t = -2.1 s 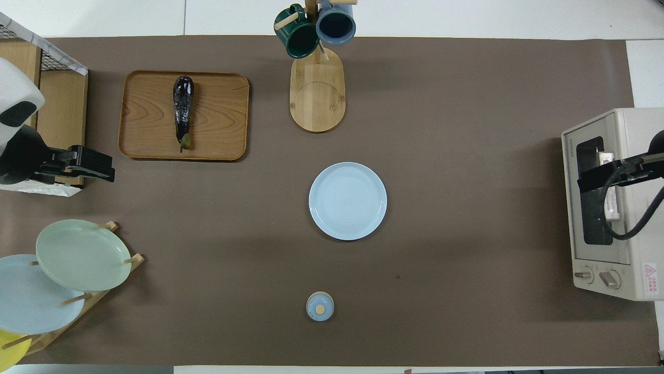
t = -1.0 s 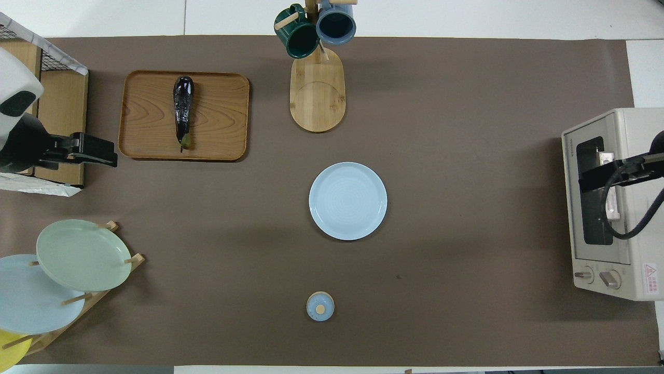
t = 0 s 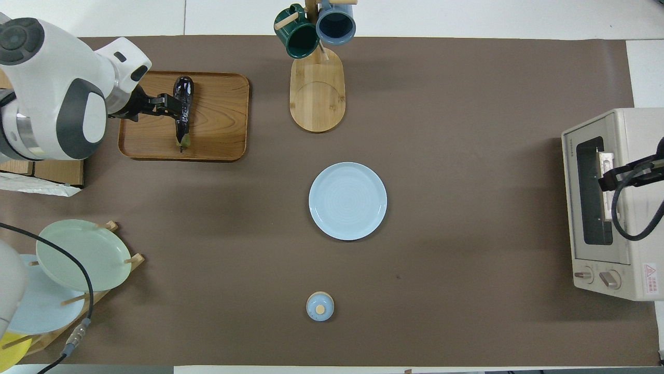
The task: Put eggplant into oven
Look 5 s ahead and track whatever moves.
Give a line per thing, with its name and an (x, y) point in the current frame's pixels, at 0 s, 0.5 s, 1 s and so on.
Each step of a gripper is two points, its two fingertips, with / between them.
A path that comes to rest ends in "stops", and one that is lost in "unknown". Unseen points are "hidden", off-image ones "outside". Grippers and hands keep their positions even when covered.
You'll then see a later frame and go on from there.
dark purple eggplant: (183, 112) (183, 112) (183, 112) (183, 110) (187, 118) (284, 174) (341, 206) (348, 208) stops
oven door with glass window: (594, 190) (594, 190) (594, 190) (594, 190) (593, 190) (580, 190) (554, 192) (540, 195) stops
robot's left gripper: (173, 114)/(134, 116) (195, 112)/(160, 113) (199, 117)/(171, 117) (188, 114)/(176, 114) (200, 132)/(185, 134) (298, 177)/(283, 180) (349, 206)/(336, 208) (357, 212)/(344, 213) (362, 207)/(333, 211) (319, 178)/(280, 186) (234, 140)/(191, 149)
robot's right gripper: (621, 181)/(602, 185) (632, 182)/(632, 183) (609, 185)/(609, 186) (611, 190)/(611, 190) (607, 191)/(606, 191) (582, 190)/(581, 190) (517, 182)/(517, 182) (495, 182)/(494, 182) (486, 165)/(485, 165) (481, 167)/(463, 170) (393, 178)/(352, 184)

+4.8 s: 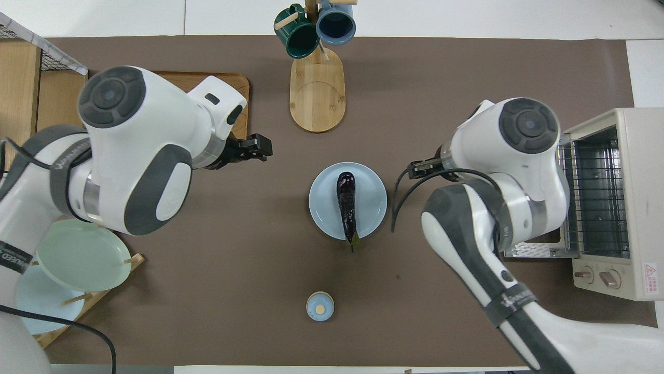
dark purple eggplant: (348, 209) hidden (348, 209) (353, 206) (384, 189) hidden hidden hidden hidden hidden hidden
light blue plate: (348, 201) (348, 201) (348, 201) (352, 199) (386, 192) (508, 208) hidden hidden hidden hidden hidden
robot's left gripper: (263, 154)/(221, 163) (193, 136)/(147, 143) (140, 155)/(90, 157) (136, 163)/(85, 164) (126, 179)/(71, 180) (125, 172)/(71, 174) (123, 180)/(69, 180) (116, 177)/(60, 176) stops
robot's right gripper: (449, 169)/(420, 174) (332, 186)/(293, 192) (318, 193)/(297, 197) (315, 201)/(305, 203) (340, 198)/(339, 199) (457, 215)/(456, 215) (511, 214)/(510, 214) (544, 204)/(542, 204) (555, 201)/(554, 202) (555, 200)/(551, 201) (557, 191)/(548, 194)

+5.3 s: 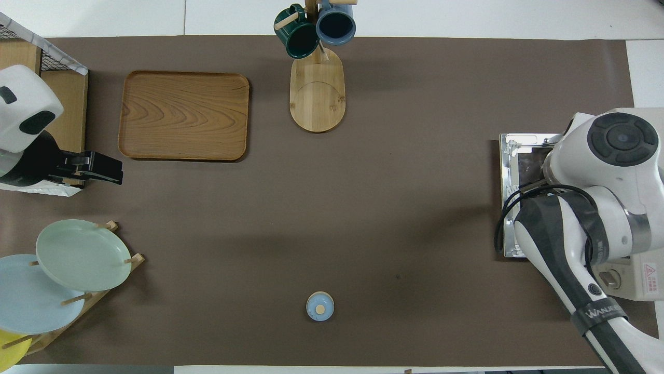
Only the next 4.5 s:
oven door with glass window: (538, 195) (538, 195) (538, 195) (554, 193) (571, 191) (586, 190) (594, 190) stops
robot's right gripper: (528, 182)/(527, 182) (494, 188)/(493, 188) (492, 193)/(491, 193) (497, 193)/(497, 193) (530, 186)/(530, 186) (608, 194)/(608, 194) (657, 190)/(622, 199) (663, 179)/(608, 191) (643, 178)/(585, 188) (645, 182)/(587, 190)

